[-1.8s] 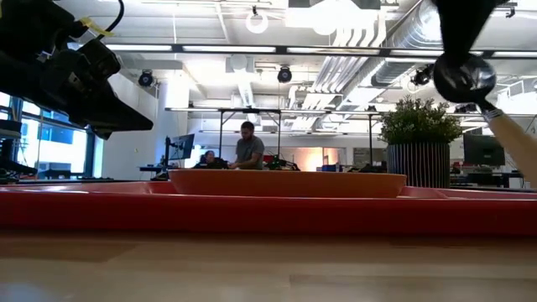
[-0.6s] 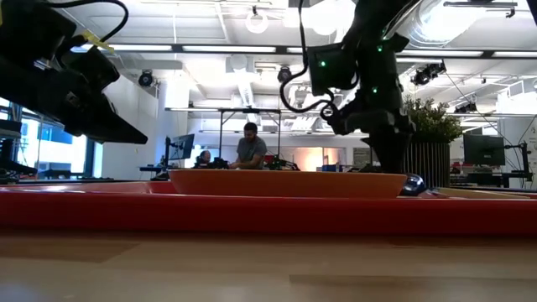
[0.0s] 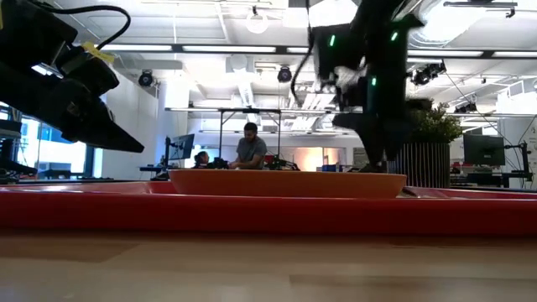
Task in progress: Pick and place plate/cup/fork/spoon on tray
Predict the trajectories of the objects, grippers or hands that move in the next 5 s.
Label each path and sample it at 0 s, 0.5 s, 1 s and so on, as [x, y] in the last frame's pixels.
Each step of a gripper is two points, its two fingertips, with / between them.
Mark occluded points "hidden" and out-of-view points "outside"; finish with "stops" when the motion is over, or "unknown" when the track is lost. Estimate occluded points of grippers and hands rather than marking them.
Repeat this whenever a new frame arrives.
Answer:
robot's left gripper: [142, 149]/[142, 149] [139, 135]/[139, 135] [117, 97]/[117, 97] [82, 128]/[82, 128] [59, 108]/[59, 108] [50, 78]/[50, 78] [54, 57]/[54, 57] [40, 21]/[40, 21] outside outside outside
robot's right gripper: [375, 171]/[389, 165] [301, 87]/[318, 98] [241, 63]/[257, 80] [148, 46]/[171, 63] [64, 1]/[97, 26] [50, 5]/[80, 27] [60, 44]/[84, 57] [65, 54]/[82, 67] [94, 105]/[106, 113] [103, 100]/[115, 112] [104, 99]/[115, 111]

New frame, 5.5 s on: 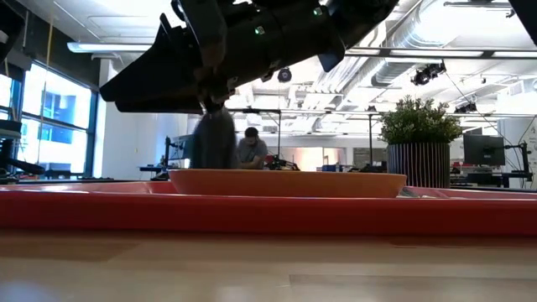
robot's left gripper: outside outside outside outside outside outside outside outside outside [26, 79]/[26, 79] outside
robot's right gripper: [101, 93]/[114, 105] [105, 97]/[119, 108] [107, 102]/[121, 112] [108, 103]/[122, 113] [112, 106]/[125, 115] [112, 107]/[126, 116] [113, 108]/[126, 117] [113, 108]/[126, 117] [98, 79]/[108, 93] [218, 64]/[221, 77] [234, 76]/[237, 87]

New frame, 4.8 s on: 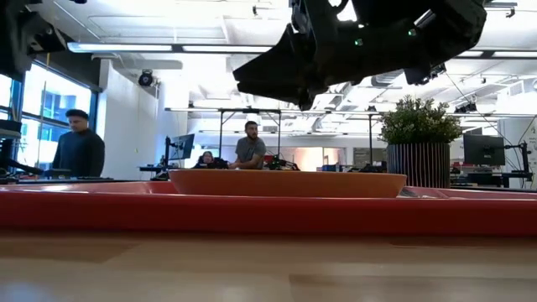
orange cup: hidden hidden hidden hidden hidden hidden hidden hidden hidden [148, 95] [161, 130]
robot's left gripper: [18, 80]/[18, 80] outside outside outside outside outside outside outside [30, 71]/[29, 70] [160, 94]/[160, 94] [166, 130]/[167, 130]
robot's right gripper: [234, 76]/[237, 87] [234, 76]/[237, 87] [233, 76]/[237, 87] [233, 76]/[237, 87] [233, 77]/[237, 88] [233, 77]/[237, 88] [233, 77]/[237, 89] [240, 71]/[243, 82] [311, 32]/[308, 48] [369, 77]/[365, 92] [371, 87]/[369, 102]

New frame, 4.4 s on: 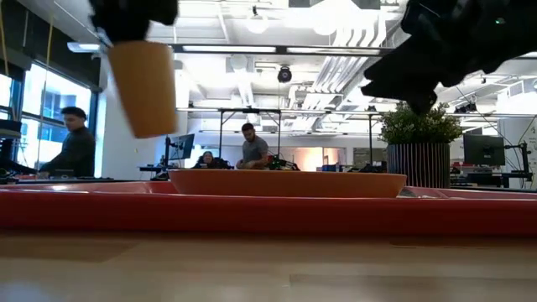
orange cup: [146, 88] [158, 123] [170, 159] stops
robot's left gripper: [146, 89]/[146, 89] [167, 124]/[167, 124] [166, 151]/[166, 151] [177, 139]/[181, 138] [197, 77]/[203, 73] [192, 44]/[191, 35] [172, 73]/[172, 73] [164, 75]/[164, 75] [159, 61]/[159, 61] [146, 65]/[146, 65] [143, 71]/[143, 71]
robot's right gripper: [364, 74]/[361, 90] [370, 83]/[368, 98] [377, 108]/[376, 120] [368, 114]/[369, 123] [376, 65]/[372, 80] [405, 0]/[404, 2] [423, 29]/[422, 29] [439, 31]/[439, 31] [446, 18]/[446, 18] [444, 23]/[444, 23] [443, 25]/[443, 25]

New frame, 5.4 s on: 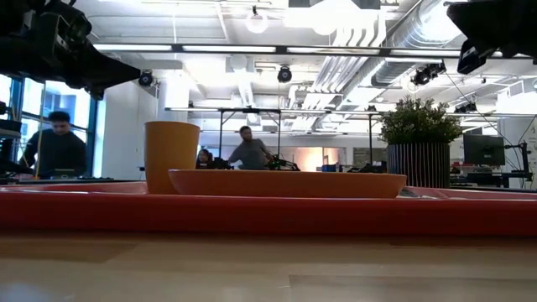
robot's right gripper: [449, 10]/[449, 10] [442, 24]/[442, 24] [448, 36]/[448, 36] [435, 50]/[435, 50] [437, 58]/[437, 58] [433, 62]/[433, 62] stops

